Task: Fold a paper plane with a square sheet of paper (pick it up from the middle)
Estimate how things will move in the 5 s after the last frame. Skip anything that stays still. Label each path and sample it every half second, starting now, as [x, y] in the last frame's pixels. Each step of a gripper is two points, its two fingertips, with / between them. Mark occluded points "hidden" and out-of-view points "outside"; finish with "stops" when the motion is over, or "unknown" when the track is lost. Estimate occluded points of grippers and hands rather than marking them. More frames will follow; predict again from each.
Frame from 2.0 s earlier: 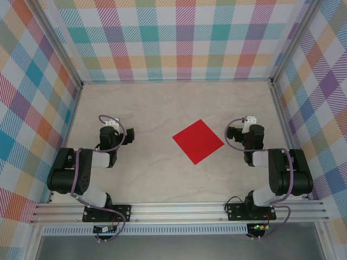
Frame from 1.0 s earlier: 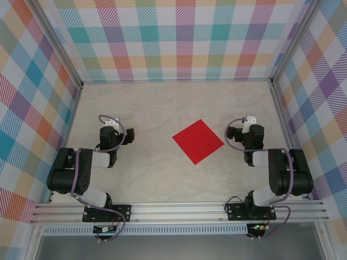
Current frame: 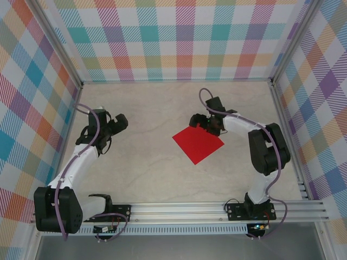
red square paper sheet: [198, 141] [198, 141] [202, 155] [203, 160] [203, 160] [203, 160] [203, 160] [202, 160] [185, 151] [174, 151] [175, 155]
robot's left gripper: [105, 128]/[122, 119] [107, 132]/[124, 124] [110, 134]/[126, 125] [113, 136]/[129, 126] [114, 137]/[129, 127] [114, 138]/[130, 129] [114, 139]/[130, 129] [115, 139]/[130, 130] [130, 145]/[142, 136] [144, 148]/[154, 141] [147, 151]/[158, 145]
robot's right gripper: [193, 124]/[209, 130] [189, 129]/[205, 136] [196, 154]/[213, 162] [194, 151]/[212, 157] [193, 153]/[211, 158] [193, 156]/[211, 161] [194, 156]/[210, 161] [196, 157]/[209, 161] [180, 148]/[184, 150] [171, 145]/[174, 147] [175, 152]/[183, 154]

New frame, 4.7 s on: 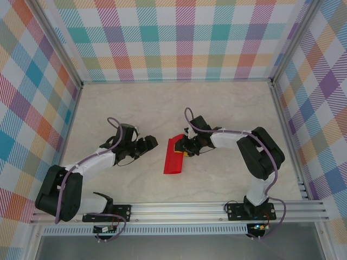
robot's left gripper: [147, 150]/[157, 144] [147, 151]/[158, 145] [152, 152]/[160, 148] [165, 158]/[166, 157] [172, 165]/[172, 165] [172, 164]/[172, 164] [171, 164]/[171, 164] [171, 164]/[171, 164] [162, 157]/[164, 156] [157, 155]/[160, 153] [158, 157]/[162, 154]
robot's right gripper: [174, 151]/[179, 153] [176, 152]/[185, 155] [176, 153]/[185, 155] [175, 153]/[185, 156] [175, 153]/[186, 156] [175, 153]/[186, 155] [175, 155]/[186, 157] stops

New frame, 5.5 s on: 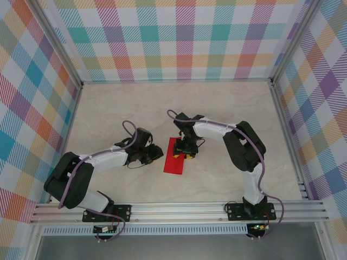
robot's left gripper: [158, 157]/[162, 155] [160, 157]/[163, 155] [163, 157]/[165, 156] [163, 157]/[165, 156] [166, 157]/[167, 156] [168, 158]/[169, 158] stops
robot's right gripper: [176, 158]/[185, 159] [176, 158]/[185, 159] [177, 159]/[186, 160] [177, 159]/[186, 160] [177, 159]/[186, 160] [177, 159]/[186, 160] [176, 158]/[186, 159] [176, 152]/[187, 154] [173, 152]/[177, 153] [176, 156]/[179, 157] [178, 156]/[181, 157]

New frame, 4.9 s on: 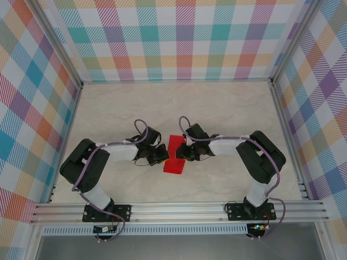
robot's right gripper: [177, 157]/[180, 157] [182, 151]/[185, 151] [175, 153]/[177, 154] [180, 149]/[182, 150] [175, 143]/[177, 144] [179, 145]/[180, 146] [182, 141]/[183, 141] [185, 137]/[186, 138] [187, 136]/[188, 137] [180, 156]/[181, 157] [179, 162]/[180, 163]

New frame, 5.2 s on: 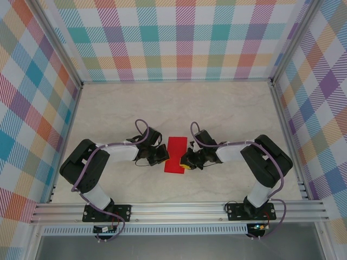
robot's left gripper: [168, 159]/[168, 159] [168, 160]/[168, 160] [168, 160]/[168, 160] [168, 160]/[168, 160] [168, 159]/[168, 159] [164, 159]/[167, 158] [173, 163]/[175, 163] [181, 167]/[181, 167] stops
robot's right gripper: [180, 165]/[181, 166] [178, 167]/[179, 168] [180, 169]/[181, 170] [182, 169]/[183, 170] [176, 150]/[177, 150] [182, 148]/[183, 149] [185, 149]/[186, 150] [184, 157]/[184, 157] stops

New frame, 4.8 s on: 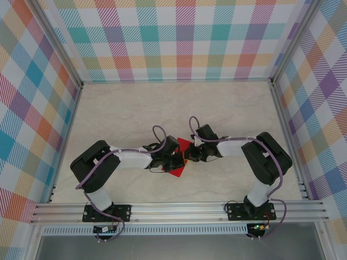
robot's left gripper: [183, 165]/[183, 165] [183, 166]/[183, 166] [183, 166]/[183, 166] [183, 166]/[183, 166] [183, 164]/[183, 164] [187, 160]/[187, 160] [184, 164]/[184, 164] [183, 169]/[183, 169] [181, 174]/[181, 174] [175, 175]/[176, 175] [143, 157]/[152, 153]
robot's right gripper: [184, 158]/[185, 158] [188, 152]/[188, 152] [195, 142]/[195, 142] [189, 148]/[189, 148] [189, 152]/[189, 152] [189, 152]/[189, 152] [189, 152]/[189, 152] [188, 152]/[188, 152] [188, 152]/[188, 152] [188, 152]/[188, 152] [185, 147]/[188, 148]

